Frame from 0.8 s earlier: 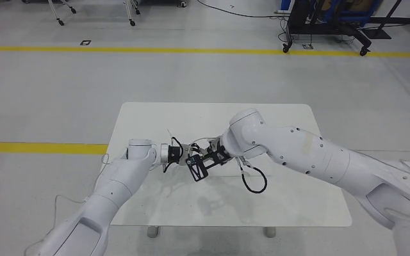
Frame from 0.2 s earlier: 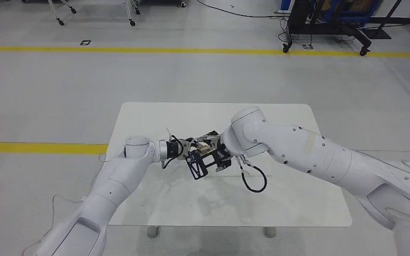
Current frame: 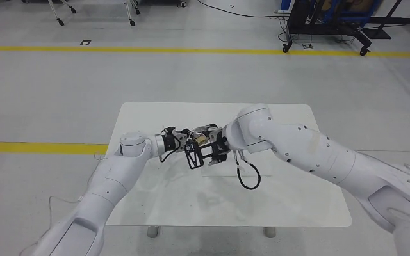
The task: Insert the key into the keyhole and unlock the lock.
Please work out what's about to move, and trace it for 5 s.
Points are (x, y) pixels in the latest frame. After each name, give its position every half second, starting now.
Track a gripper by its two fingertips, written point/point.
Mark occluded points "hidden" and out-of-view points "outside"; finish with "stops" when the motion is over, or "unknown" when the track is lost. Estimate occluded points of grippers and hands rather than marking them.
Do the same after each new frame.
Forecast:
brass padlock: (200, 138) (193, 124) (193, 123) (198, 130) (200, 132) (200, 132) (199, 132) (199, 133) (201, 132) (204, 128) (210, 137)
small silver key: hidden (199, 129) (198, 130) (203, 138) (205, 141) (204, 140) (203, 140) (204, 140) (206, 138) (212, 131) (219, 139)
robot's left gripper: (204, 137)/(204, 137) (197, 119)/(196, 118) (196, 118)/(196, 118) (201, 125)/(201, 125) (203, 127)/(203, 127) (203, 127)/(203, 127) (201, 127)/(201, 127) (202, 129)/(202, 129) (203, 129)/(203, 129) (203, 125)/(203, 124) (203, 124)/(203, 124)
robot's right gripper: (211, 167)/(200, 127) (198, 161)/(204, 117) (206, 175)/(204, 134) (203, 154)/(203, 154) (206, 144)/(206, 144) (205, 142)/(205, 141) (206, 153)/(209, 135) (204, 149)/(206, 133) (204, 137)/(204, 136) (211, 127)/(211, 127) (210, 134)/(219, 119)

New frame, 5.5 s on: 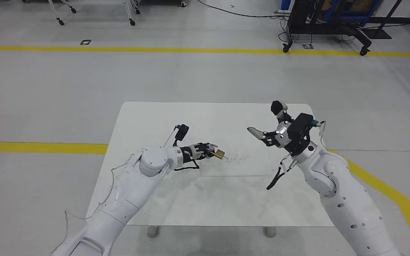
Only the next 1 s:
brass padlock: (217, 153) (224, 152) (228, 152)
small silver key: (226, 157) (231, 157) (234, 157)
robot's left gripper: (215, 148)/(215, 148) (219, 153)/(228, 147) (189, 128)/(201, 115)

